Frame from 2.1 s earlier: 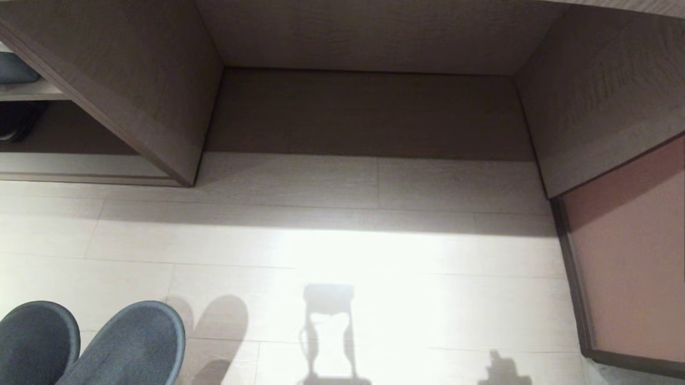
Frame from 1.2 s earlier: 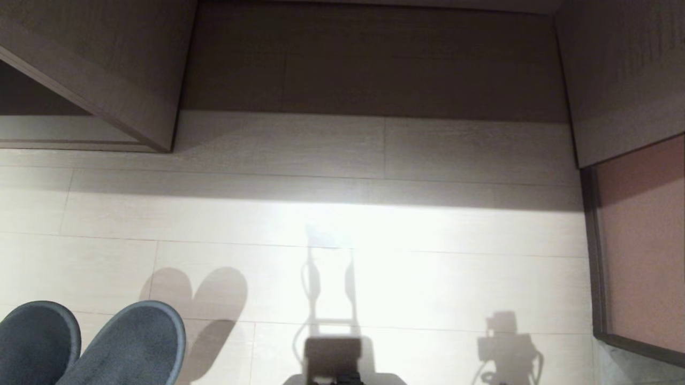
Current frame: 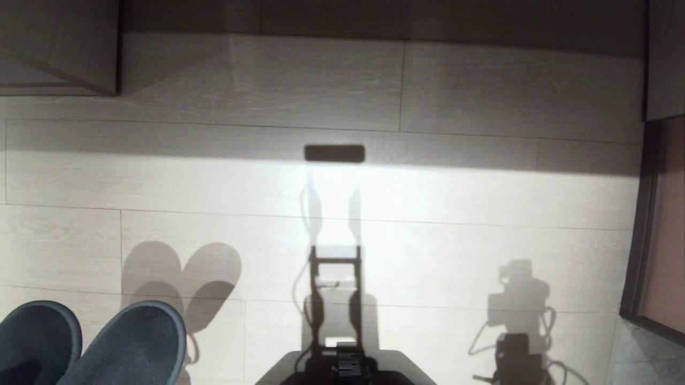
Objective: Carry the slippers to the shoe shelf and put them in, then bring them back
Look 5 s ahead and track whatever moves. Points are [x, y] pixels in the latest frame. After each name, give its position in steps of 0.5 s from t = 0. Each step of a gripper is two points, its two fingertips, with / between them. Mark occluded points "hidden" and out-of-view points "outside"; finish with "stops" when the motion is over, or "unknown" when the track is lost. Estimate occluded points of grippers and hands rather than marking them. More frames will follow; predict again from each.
dark grey slipper: [36, 346] [37, 346] [37, 346] [26, 328] [11, 213] [11, 124] hidden hidden [77, 38] [112, 43] [131, 51]
dark grey slipper: [132, 350] [132, 350] [133, 350] [110, 344] [66, 267] [42, 141] [30, 49] [77, 41] [141, 36] [166, 30] [179, 33]
robot's left gripper: outside outside outside outside outside outside outside outside outside outside [138, 7]/[141, 6]

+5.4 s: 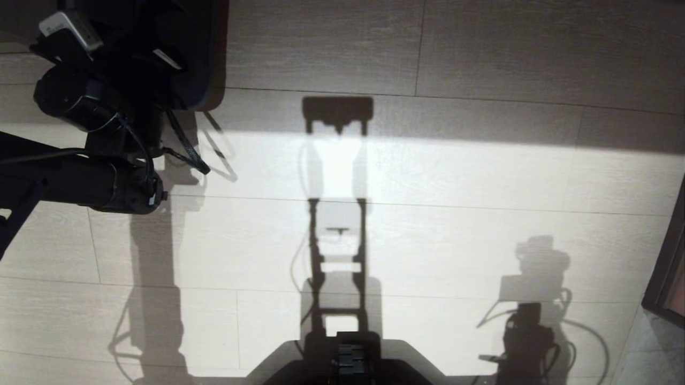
robot's left gripper: [138, 12]/[143, 10] [121, 17]/[156, 4] [133, 38]/[180, 26] [124, 52]/[177, 42] [132, 68]/[186, 61] [160, 92]/[215, 91] [128, 77]/[191, 77] [69, 50]/[148, 51] [22, 24]/[67, 25] outside outside

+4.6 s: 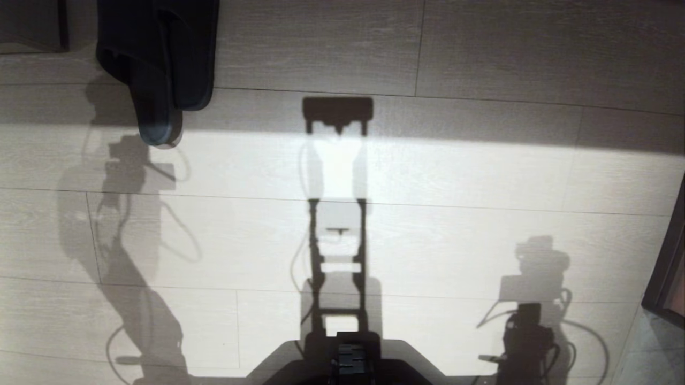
dark grey slipper: [139, 60] [139, 60] [139, 60] [139, 60] [141, 61] [147, 66] [174, 96] [195, 122] [211, 146] [221, 168] [231, 187]
dark grey slipper: [189, 40] [189, 40] [189, 40] [189, 40] [191, 41] [196, 45] [215, 68] [231, 99] [243, 125] [252, 149] [259, 171]

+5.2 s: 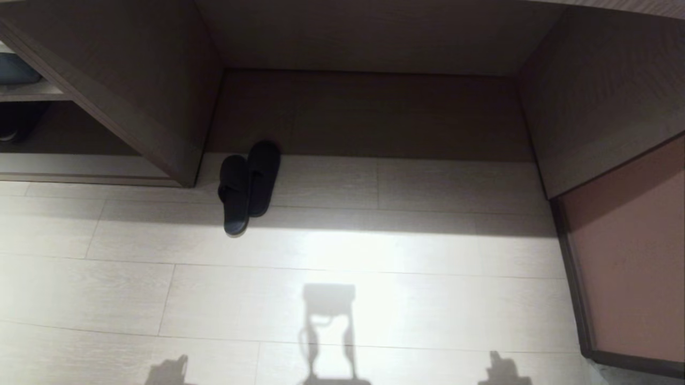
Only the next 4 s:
dark grey slipper: [234, 195] [240, 212] [246, 230] [250, 247] [253, 265] [256, 282] [257, 295] [257, 304] [258, 313]
dark grey slipper: [261, 179] [266, 197] [270, 216] [273, 234] [275, 252] [277, 270] [278, 283] [279, 293] [279, 302]

